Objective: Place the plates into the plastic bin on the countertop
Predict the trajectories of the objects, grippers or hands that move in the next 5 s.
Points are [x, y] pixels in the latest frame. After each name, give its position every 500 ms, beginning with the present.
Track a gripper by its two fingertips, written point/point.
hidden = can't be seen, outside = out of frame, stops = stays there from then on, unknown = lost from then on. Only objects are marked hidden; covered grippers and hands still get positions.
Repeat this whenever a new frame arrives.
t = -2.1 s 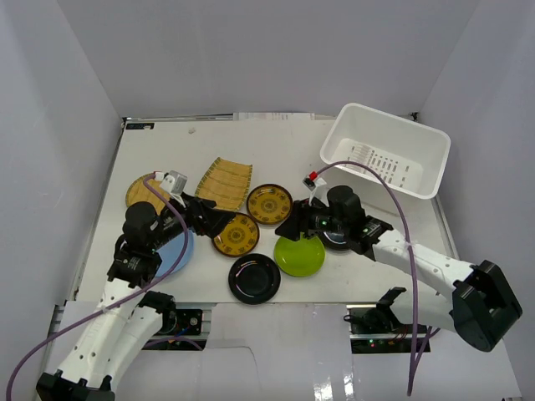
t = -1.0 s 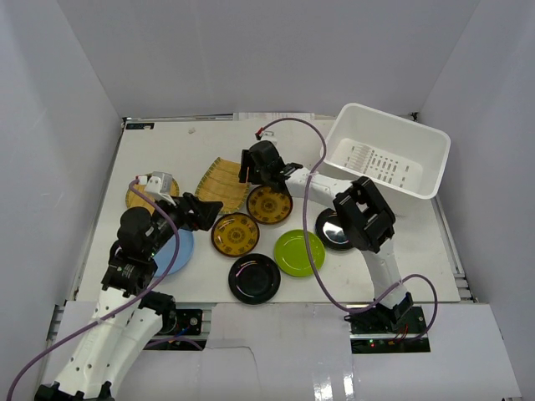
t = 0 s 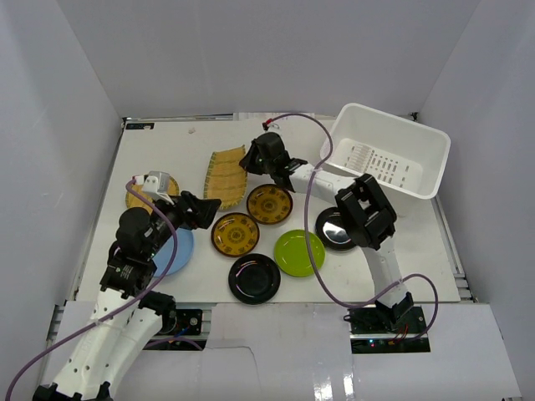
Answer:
fan-shaped bamboo plate: [226, 177] [323, 108] [387, 144] [381, 164] [384, 169] stops
round bamboo plate: [152, 195] [152, 195] [152, 195] [152, 195] [152, 195] [152, 195] [152, 195] [153, 195] [154, 188] [174, 176] [229, 177]
robot's left gripper: [197, 196]/[220, 199] [194, 195]/[217, 198] [194, 198]/[218, 198] [193, 197]/[216, 195] [191, 196]/[210, 185] [141, 206]/[153, 186] [129, 226]/[137, 207] [136, 224]/[141, 208] [136, 200]/[136, 200] [147, 173]/[147, 173] [208, 188]/[208, 188]
robot's right gripper: [242, 161]/[242, 161] [349, 99]/[349, 99] [417, 140]/[417, 140] [401, 159]/[402, 160] [393, 143]/[410, 159] [344, 142]/[362, 146] [328, 166]/[343, 165] [324, 172]/[337, 170] [310, 179]/[323, 176] [274, 188]/[289, 183] [261, 180]/[275, 178]

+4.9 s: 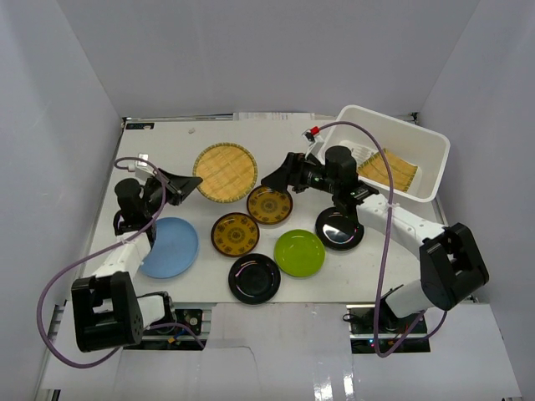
round bamboo plate: [225, 172] [240, 188] [300, 153] [383, 145] [372, 169] stops
blue plate: [166, 247] [166, 247] [166, 247] [166, 247] [166, 247] [166, 247] [166, 247] [166, 247] [163, 249] [180, 204] [313, 155]
robot's left gripper: [200, 178]/[200, 178] [216, 198]/[217, 197] [230, 208]/[237, 213] [240, 219]/[246, 229] [239, 219]/[246, 228] [231, 207]/[244, 215] [168, 154]/[194, 150] [149, 171]/[176, 161] [148, 168]/[176, 160] [153, 167]/[180, 161] [170, 167]/[197, 163]
robot's right gripper: [262, 180]/[276, 178] [264, 182]/[264, 182] [331, 139]/[332, 139] [404, 147]/[405, 147] [398, 160]/[407, 169] [361, 140]/[379, 148] [229, 222]/[237, 219] [182, 222]/[197, 214] [189, 232]/[190, 231] [194, 195]/[194, 195] [379, 123]/[379, 123]

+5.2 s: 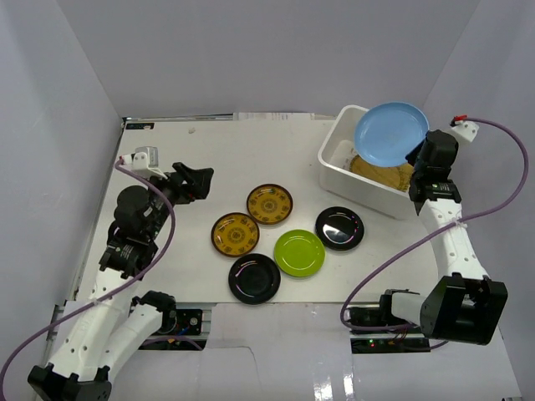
blue plate: [391, 134] [383, 158] [381, 167] stops
black plate: [254, 278] [254, 278] [254, 278] [254, 278] [254, 278] [252, 279] [255, 260] [312, 169] [389, 155] [380, 167] [382, 171]
yellow patterned plate: [235, 234] [235, 234] [235, 234] [235, 234] [235, 233] [234, 229] [227, 214] [227, 186] [247, 179] [293, 162] [345, 148]
robot's left gripper: [186, 171]/[211, 169] [208, 224]/[228, 216] [209, 237]/[226, 228] [206, 244]/[220, 235] [208, 241]/[216, 236] [212, 234]/[212, 234] [204, 219]/[204, 219] [196, 189]/[196, 189] [217, 183]/[217, 183] [263, 159]/[263, 159] [319, 141]/[319, 141]
robot's right gripper: [420, 146]/[420, 146] [405, 163]/[410, 167] [371, 148]/[388, 158] [284, 255]/[291, 253] [274, 275]/[285, 275] [268, 278]/[278, 278] [268, 270]/[268, 270] [344, 164]/[344, 164] [408, 163]/[408, 163] [390, 162]/[403, 171] [421, 112]/[423, 113]

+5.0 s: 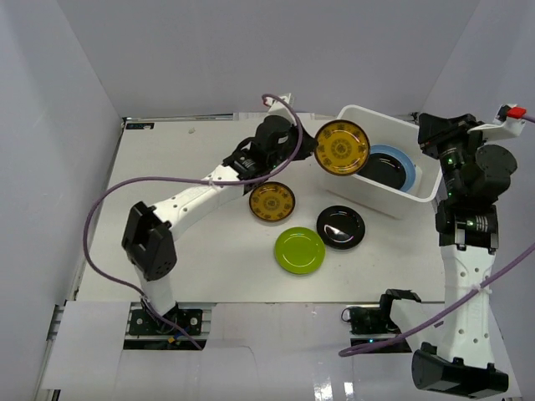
yellow patterned plate: [341, 148] [378, 149] [380, 162] [383, 171] stops
yellow patterned plate: [272, 201] [272, 201] [272, 201] [272, 201] [272, 201] [272, 202] [273, 202] [270, 202] [257, 200] [265, 189] [298, 168]
black plate: [340, 227] [340, 227] [340, 227] [340, 227] [340, 227] [340, 227] [340, 227] [340, 226] [343, 209] [361, 148] [375, 152]
robot's left gripper: [316, 142]/[316, 142] [360, 141]/[360, 141] [355, 150]/[368, 149] [321, 135]/[346, 137] [235, 205]/[254, 199] [239, 214]/[253, 209] [246, 209]/[254, 206] [252, 203]/[252, 203] [234, 199]/[234, 199] [240, 192]/[240, 192] [271, 163]/[271, 163]
robot's right gripper: [421, 114]/[424, 115] [390, 143]/[391, 143] [390, 150]/[391, 151] [375, 179]/[379, 179] [355, 222]/[364, 227] [359, 237]/[369, 245] [355, 234]/[363, 241] [357, 237]/[358, 238] [361, 224]/[361, 224] [386, 149]/[386, 149] [398, 157]/[398, 157]

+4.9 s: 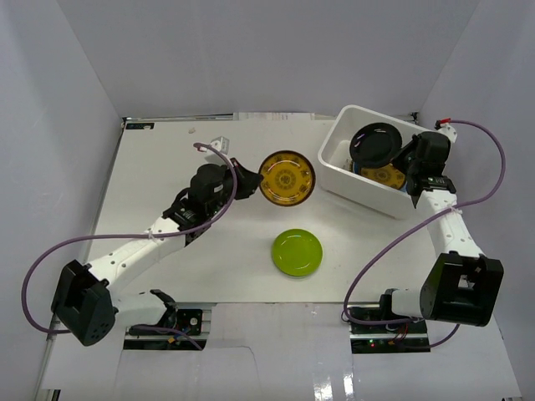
yellow patterned plate: [287, 178] [326, 146] [356, 147] [374, 155] [380, 166] [383, 171] stops
black plate: [375, 145] [375, 165] [376, 168] [376, 170] hidden hidden hidden hidden hidden hidden hidden
green plate: [297, 252] [297, 252] [297, 252] [297, 252] [297, 252] [297, 252] [296, 251] [309, 205] [378, 157] [377, 170] [377, 170]
robot's left gripper: [261, 176]/[261, 176] [300, 139]/[300, 139] [332, 141]/[332, 141] [350, 149]/[351, 149] [344, 139]/[369, 138] [277, 148]/[303, 156] [215, 214]/[242, 220] [207, 222]/[235, 227] [204, 220]/[231, 226] stops
robot's right gripper: [396, 153]/[396, 153] [390, 165]/[398, 171] [413, 139]/[422, 145] [392, 155]/[400, 159] [356, 208]/[366, 212] [319, 245]/[330, 247] [319, 251]/[321, 252] [328, 186]/[328, 186] [400, 167]/[400, 167] [386, 156]/[408, 172] [335, 194]/[351, 195]

